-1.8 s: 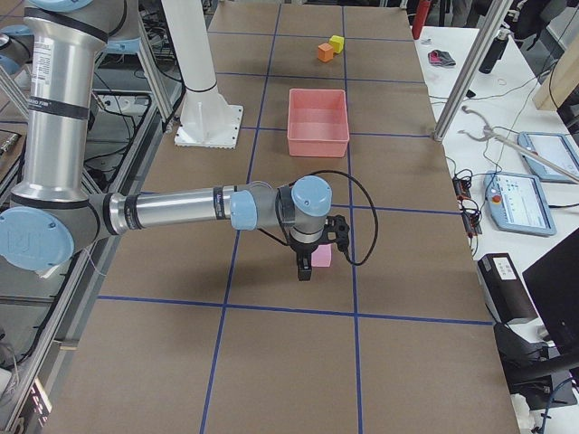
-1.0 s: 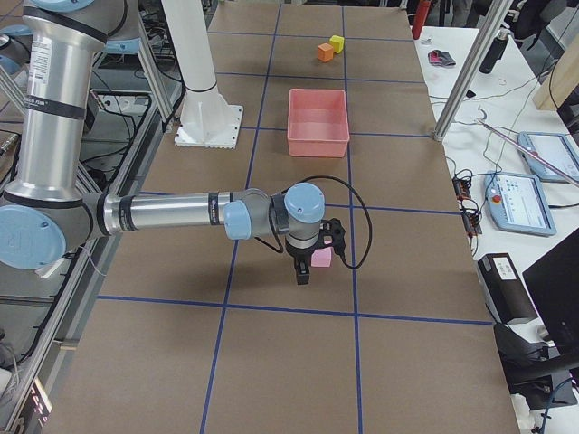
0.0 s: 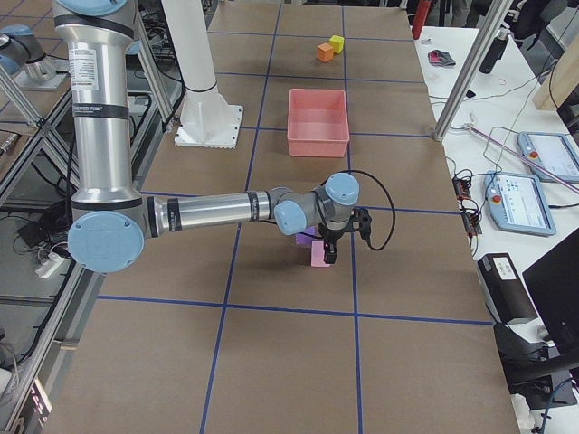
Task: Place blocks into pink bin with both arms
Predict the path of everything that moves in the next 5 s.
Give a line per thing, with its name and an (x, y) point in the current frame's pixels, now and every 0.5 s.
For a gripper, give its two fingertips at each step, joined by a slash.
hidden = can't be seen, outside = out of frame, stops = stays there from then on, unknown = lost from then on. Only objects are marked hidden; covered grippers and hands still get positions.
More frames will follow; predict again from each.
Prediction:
pink block: (321, 254) (321, 254) (321, 254) (324, 246) (329, 230) (334, 214) (326, 186) (318, 157) (310, 128) (308, 129) (307, 132)
robot's left gripper: outside/(315, 1) outside/(316, 1) outside/(316, 1) outside/(316, 1) outside/(317, 1) (323, 4)/(320, 10) (328, 12)/(323, 19) (329, 24)/(324, 31) (329, 29)/(324, 36) (327, 31)/(324, 39) (323, 34)/(328, 42)
robot's right gripper: (324, 235)/(326, 260) (330, 231)/(332, 254) (328, 237)/(329, 259) (325, 241)/(326, 263) (320, 245)/(321, 263) (334, 208)/(334, 222) (341, 158)/(338, 171) (322, 129)/(319, 141) (312, 120)/(309, 131) stops

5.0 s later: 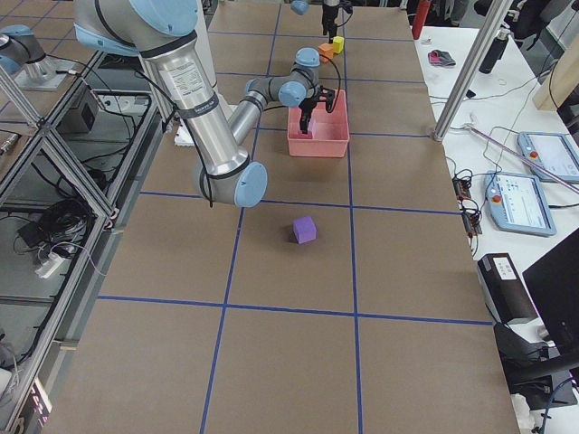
orange block: (325, 52) (325, 52) (325, 52) hidden hidden (335, 56) (338, 60) (324, 80) (317, 94) (312, 105) (310, 112)
robot's left gripper: (323, 34)/(328, 42) (322, 41)/(331, 48) (321, 42)/(330, 50) (318, 45)/(327, 53) (319, 49)/(325, 55) (332, 54)/(339, 58) (332, 55)/(340, 59) (319, 76)/(325, 82) (308, 91)/(313, 98) (306, 100)/(311, 107) (304, 102)/(309, 110)
robot's right gripper: (308, 121)/(305, 133) (309, 117)/(305, 133) (314, 119)/(310, 134) (318, 118)/(313, 134) (332, 123)/(325, 140) (331, 159)/(325, 177) (320, 191)/(318, 211) (313, 207)/(318, 227) (309, 213)/(316, 233) (305, 214)/(311, 233) (299, 214)/(306, 234)

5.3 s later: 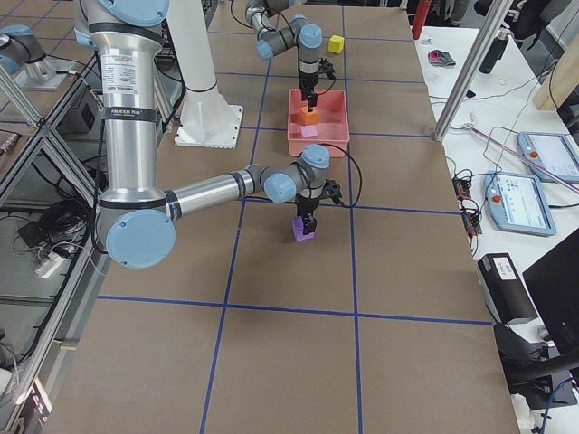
purple block: (303, 228) (309, 215) (321, 166) (331, 124) (327, 119) (323, 115) (324, 118) (325, 123) (326, 128) (327, 131) hidden
yellow block: (337, 44) (337, 44) hidden hidden hidden (337, 44) (337, 44) (337, 44) (337, 44) (337, 47) (332, 63)
robot's left gripper: (303, 101)/(309, 111) (308, 89)/(314, 100) (315, 53)/(316, 64) (333, 20)/(330, 30) (349, 12)/(344, 22) (347, 17)/(342, 26) (343, 22)/(338, 30) (339, 34)/(334, 41) (338, 39)/(332, 46) (338, 44)/(336, 48) (343, 45)/(344, 48)
robot's right gripper: (299, 216)/(306, 234) (304, 209)/(309, 222) (330, 155)/(333, 167) (331, 112)/(330, 123) (322, 106)/(320, 116) (324, 109)/(322, 119) (325, 108)/(323, 121) (328, 107)/(326, 123) (330, 107)/(327, 124) (337, 119)/(335, 138) (338, 152)/(337, 172)

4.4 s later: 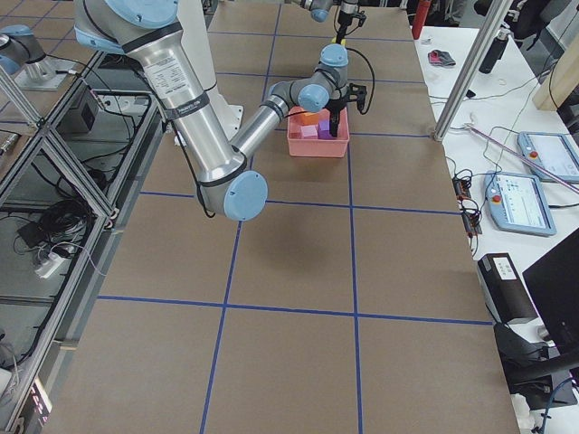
yellow block: (337, 45) (333, 61) (328, 77) (326, 90) (328, 100) (329, 109) (330, 112) stops
robot's left gripper: (338, 44)/(335, 48) (344, 44)/(345, 47) (327, 71)/(329, 74) (328, 91)/(330, 96) (327, 99)/(329, 104) (327, 99)/(330, 106) (328, 93)/(331, 101) (327, 56)/(329, 62) (332, 14)/(329, 20) outside outside
robot's right gripper: (337, 117)/(334, 135) (338, 148)/(337, 168) (336, 169)/(336, 189) (336, 172)/(335, 192) (336, 173)/(335, 193) (336, 174)/(335, 194) (337, 174)/(336, 194) (345, 191)/(346, 214) (340, 236)/(343, 265) (340, 251)/(344, 281) (346, 248)/(351, 278)

